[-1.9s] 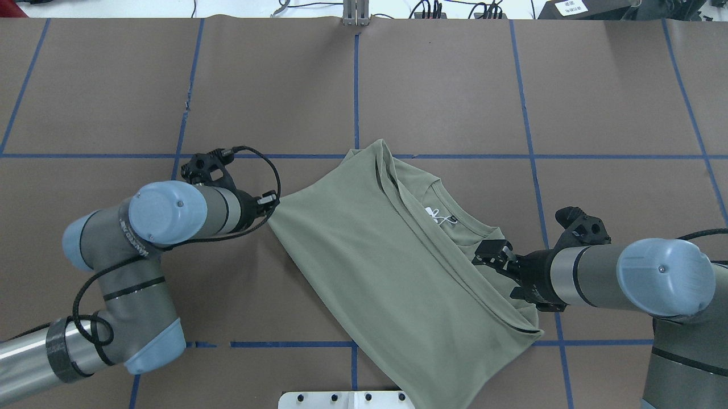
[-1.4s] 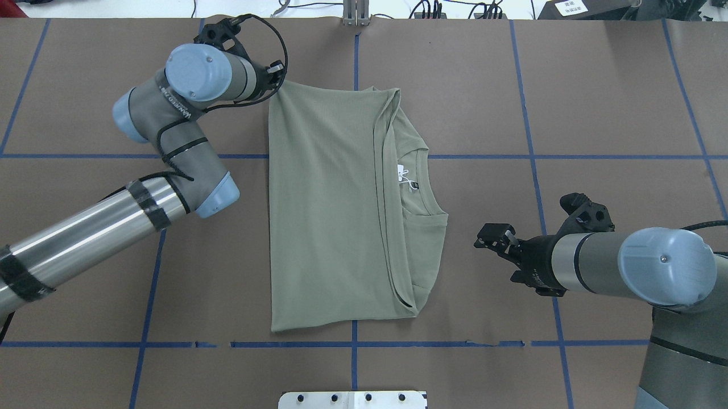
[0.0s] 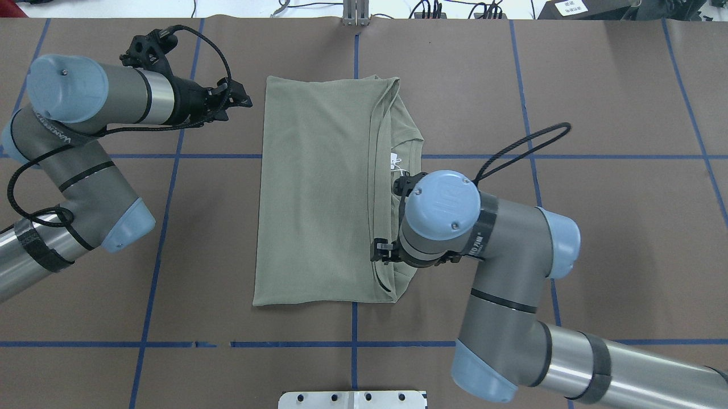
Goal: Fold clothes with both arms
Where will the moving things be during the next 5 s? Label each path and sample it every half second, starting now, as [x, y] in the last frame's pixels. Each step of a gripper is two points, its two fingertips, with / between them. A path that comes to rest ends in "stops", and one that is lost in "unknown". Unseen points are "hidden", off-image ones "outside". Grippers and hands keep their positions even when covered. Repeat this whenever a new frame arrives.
robot's left gripper: [227, 117]/[249, 104] [221, 122]/[245, 109] [221, 125]/[244, 112] [221, 125]/[244, 112] [222, 127]/[245, 113] [222, 127]/[245, 113] [220, 128]/[244, 114] [213, 138]/[237, 124] stops
robot's right gripper: [382, 263]/[428, 262] [370, 271]/[413, 263] [373, 278]/[416, 268] [375, 284]/[417, 274] [395, 284]/[437, 272] [465, 290]/[506, 274] [446, 272]/[489, 256] [394, 240]/[435, 226] [380, 236]/[418, 223] [386, 241]/[407, 233] [397, 241]/[398, 241]

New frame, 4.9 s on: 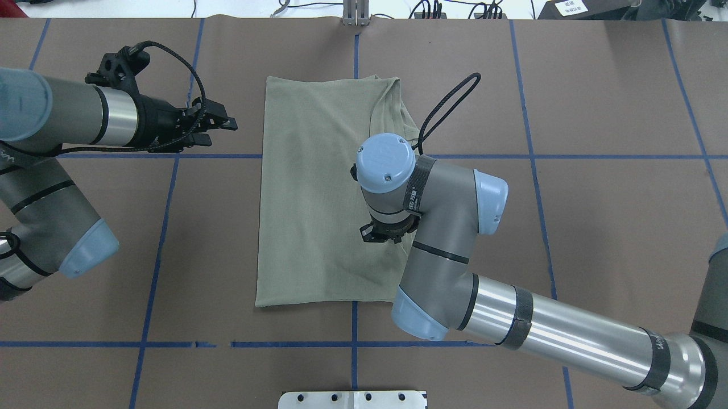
robot's right gripper: [396, 241]/[398, 240] [415, 249]/[415, 249] [427, 258]/[430, 257] [408, 253]/[439, 248] [387, 254]/[429, 270] [386, 262]/[424, 284] [390, 263]/[423, 283] [393, 265]/[423, 283] [403, 271]/[413, 277] [405, 271]/[407, 272] [408, 271]/[410, 272]

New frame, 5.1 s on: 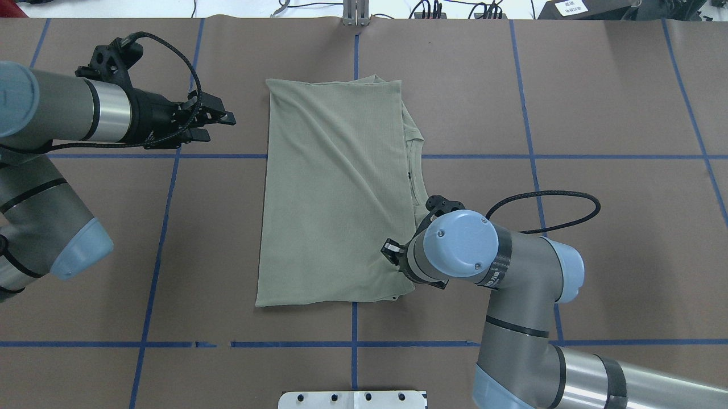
olive green shirt: [341, 193] [350, 207] [353, 211] [353, 211] [353, 211] [353, 211] [353, 211] [353, 212] [358, 219] [366, 229] [366, 205]
robot's left gripper: [211, 141]/[234, 123] [222, 196]/[243, 173] [247, 274]/[269, 252] [253, 301]/[275, 281] [260, 323]/[283, 304] [263, 329]/[284, 313] [270, 325]/[281, 316] [282, 320]/[283, 320] [294, 321]/[294, 320] [304, 288]/[305, 287] [289, 180]/[290, 179]
robot's right gripper: [410, 272]/[412, 273] [418, 285]/[420, 286] [420, 289]/[423, 290] [420, 289]/[423, 291] [421, 290]/[423, 291] [420, 289]/[422, 291] [420, 289]/[422, 291] [420, 289]/[422, 291] [426, 304]/[428, 305] [429, 282]/[431, 283] [428, 200]/[430, 202]

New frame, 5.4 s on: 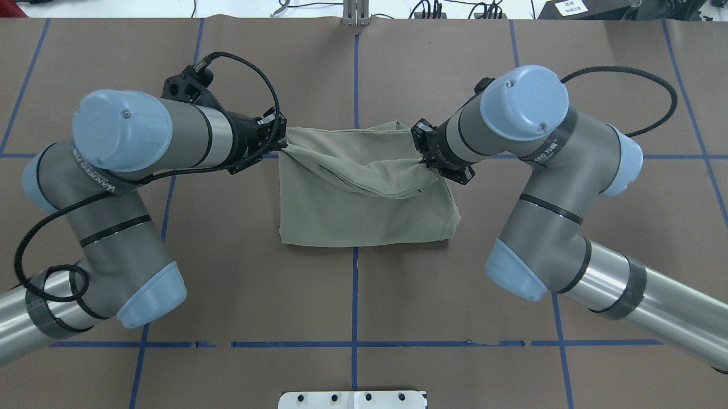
robot's left gripper: [283, 143]/[284, 142] [287, 127]/[288, 126] [271, 100]/[280, 93] [241, 87]/[259, 76] [174, 87]/[194, 84] [44, 72]/[65, 76] outside outside outside outside outside
robot's right gripper: [424, 163]/[426, 164] [420, 141]/[422, 143] [424, 116]/[434, 125] [465, 76]/[498, 93] [564, 68]/[602, 78] [687, 69]/outside outside outside outside outside outside

